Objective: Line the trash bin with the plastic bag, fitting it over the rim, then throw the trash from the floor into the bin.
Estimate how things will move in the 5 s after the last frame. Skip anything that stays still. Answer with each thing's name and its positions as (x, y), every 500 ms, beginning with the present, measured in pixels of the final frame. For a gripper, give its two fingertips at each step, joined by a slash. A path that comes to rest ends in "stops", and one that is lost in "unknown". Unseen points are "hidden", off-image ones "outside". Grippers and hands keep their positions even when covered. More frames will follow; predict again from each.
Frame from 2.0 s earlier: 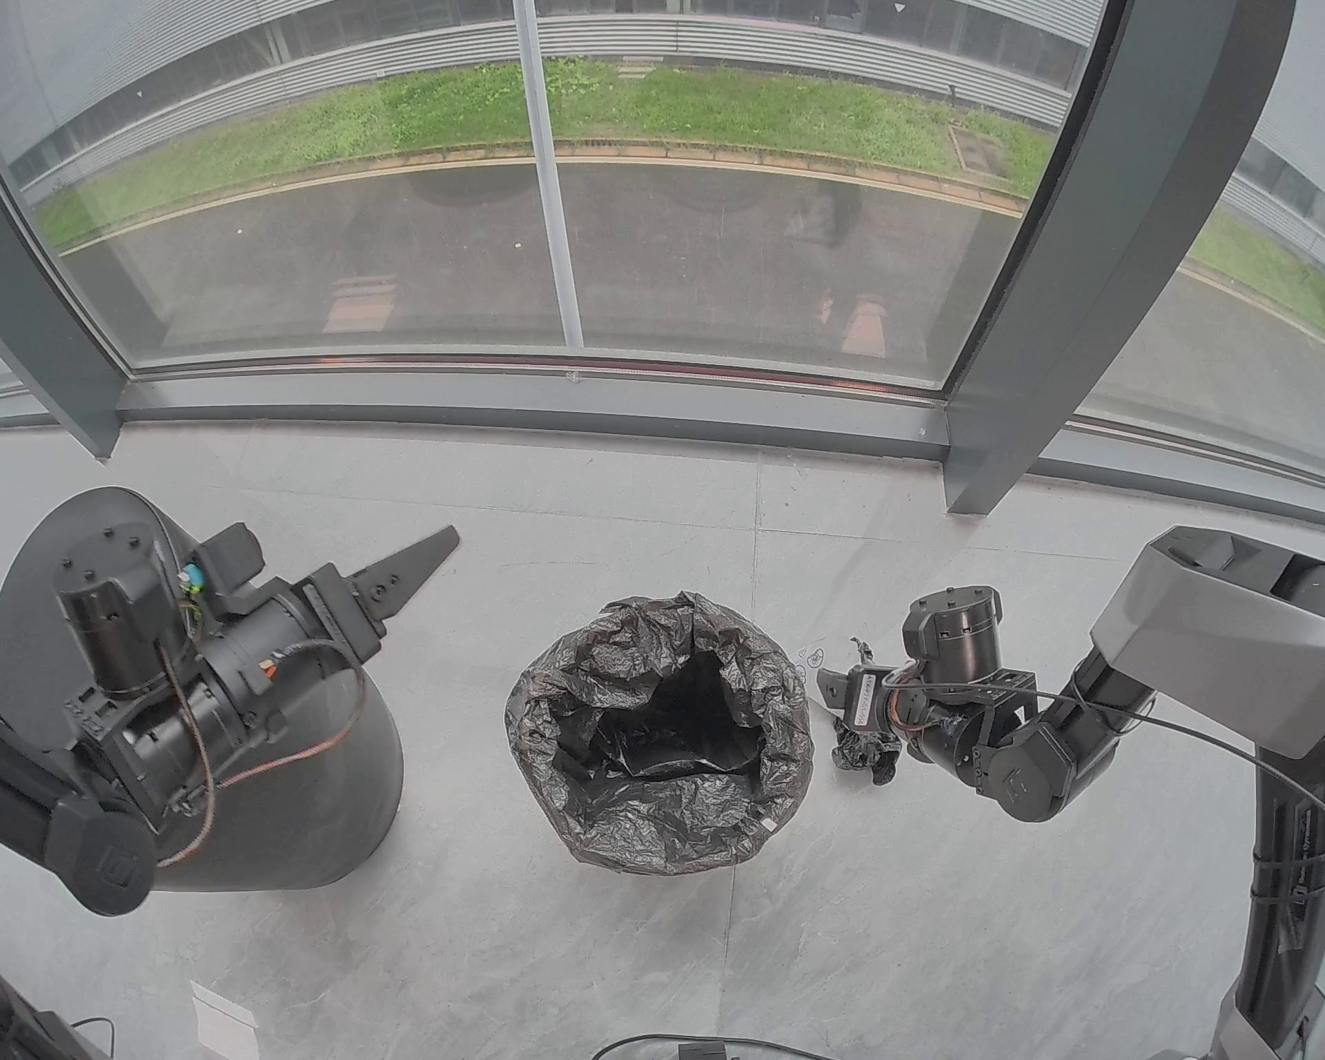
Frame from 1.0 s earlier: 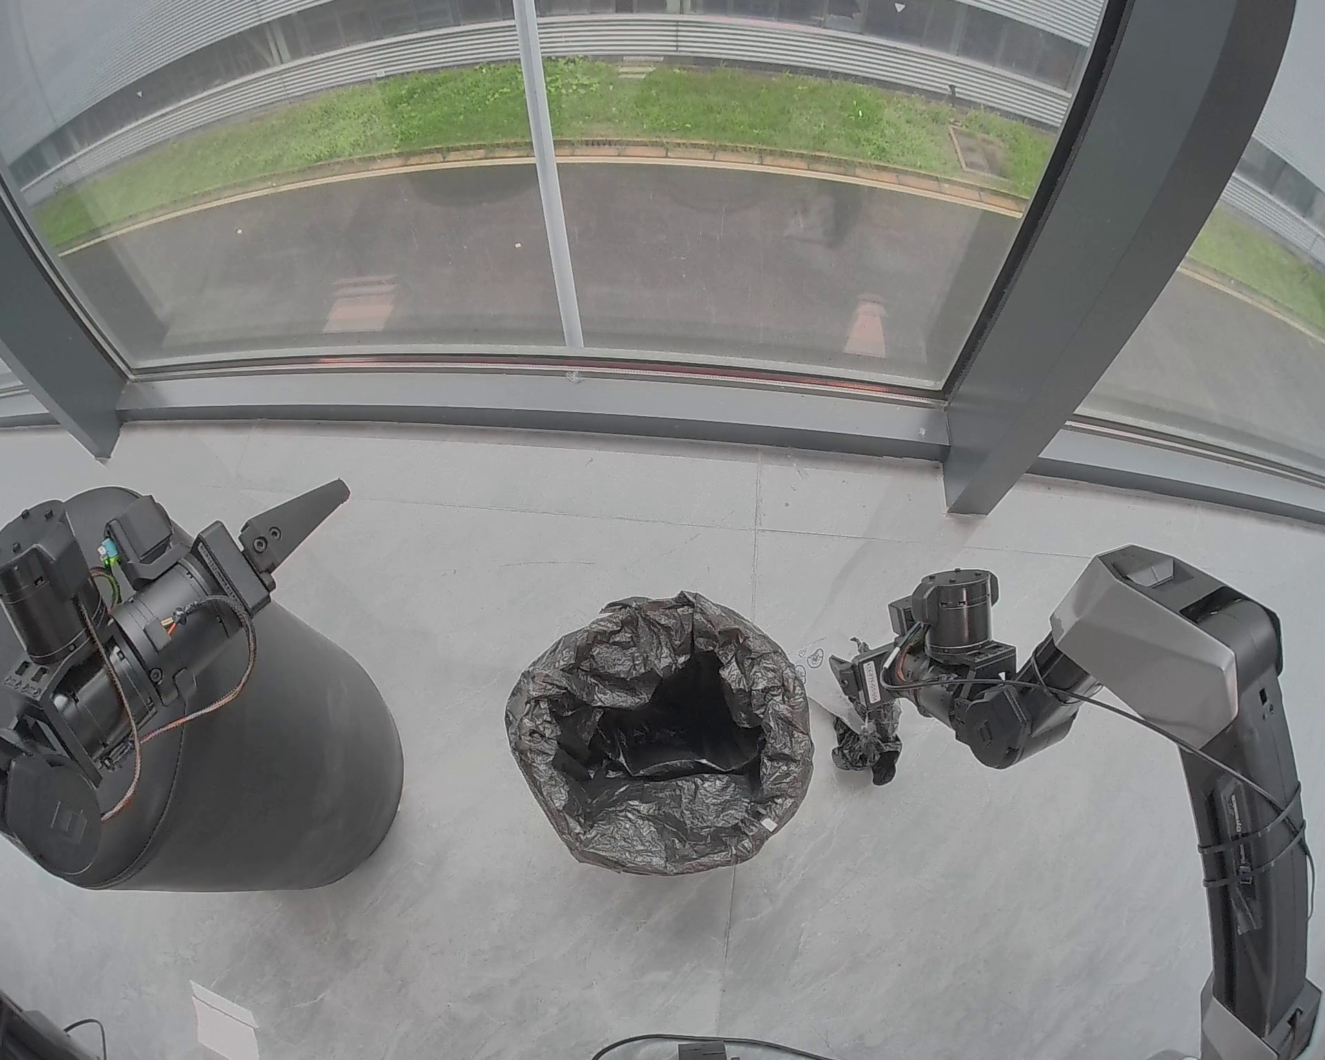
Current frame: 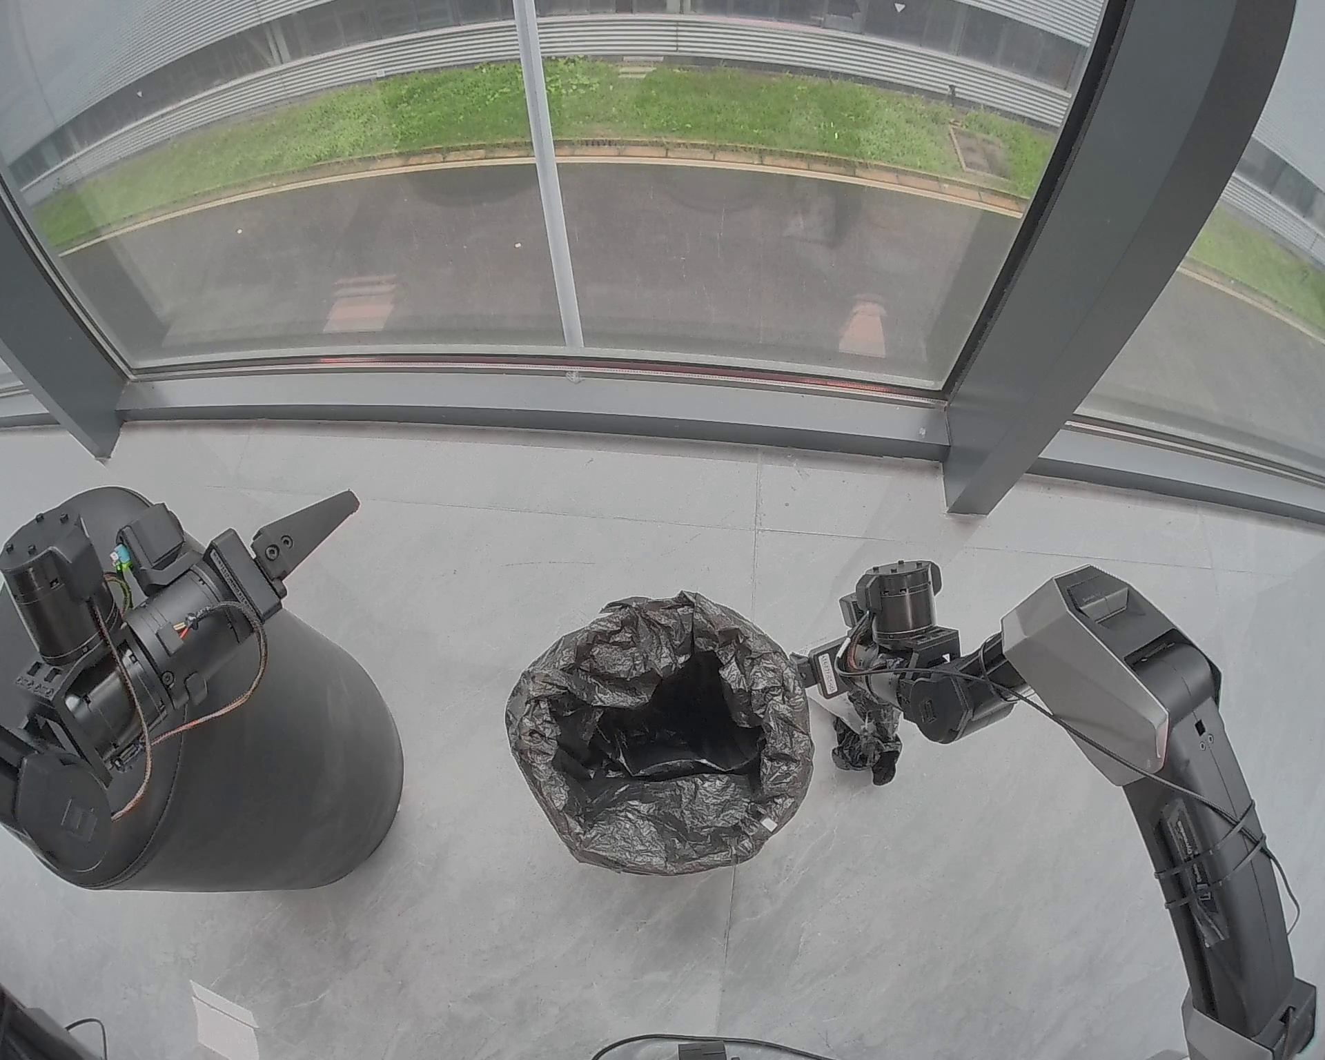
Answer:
translucent and black plastic trash: (855, 714) (855, 714) (853, 710) (851, 669) (790, 638) (730, 608) (677, 597) (659, 663) (644, 716) hidden hidden
robot's right gripper: (797, 661)/(871, 631) (798, 668)/(867, 640) (834, 655)/(837, 654) (857, 593)/(861, 592) (882, 452)/(887, 450) (778, 442)/(784, 440) (662, 570)/(668, 567) (622, 657)/(628, 653) (582, 670)/(668, 621) (574, 687)/(693, 619) (583, 713)/(693, 673)

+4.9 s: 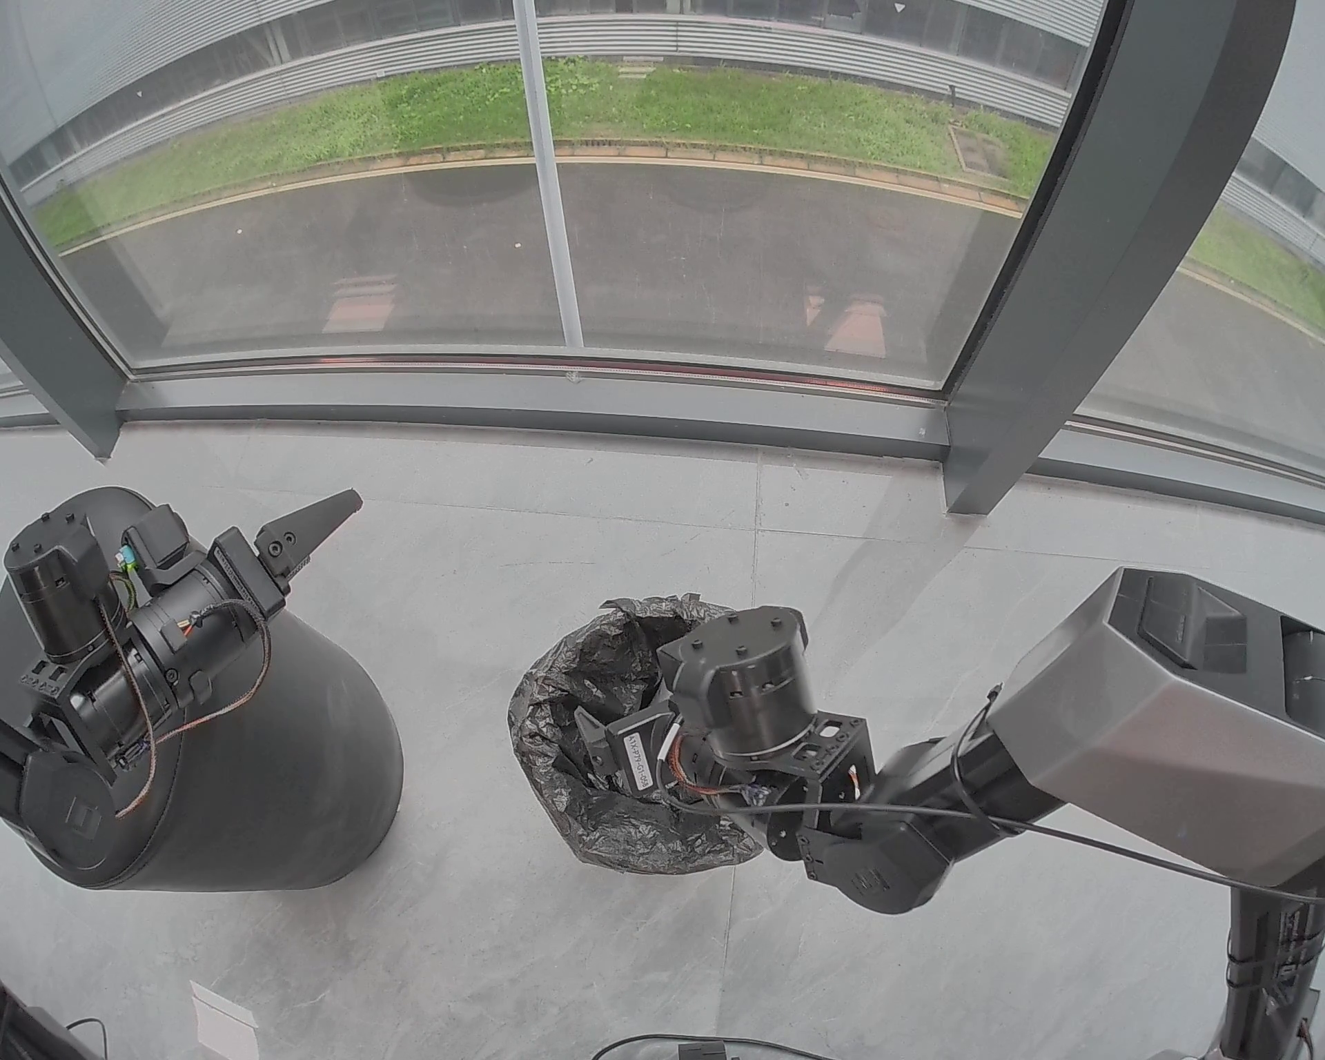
robot's left gripper: (313, 565)/(361, 511) (315, 567)/(362, 514) (318, 572)/(367, 519) (319, 574)/(368, 521) (325, 580)/(375, 528) (346, 588)/(403, 546) (314, 595)/(425, 610) (240, 632)/(359, 660) (171, 698)/(287, 749) (27, 732)/(119, 782) outside/(64, 860)
robot's right gripper: (586, 716)/(697, 669) (591, 697)/(694, 674) (597, 699)/(692, 679) (597, 712)/(689, 694) (602, 658)/(708, 643) (733, 614)/(862, 598) (1060, 583)/(1168, 581) (1312, 653)/outside outside outside (1280, 858)/outside

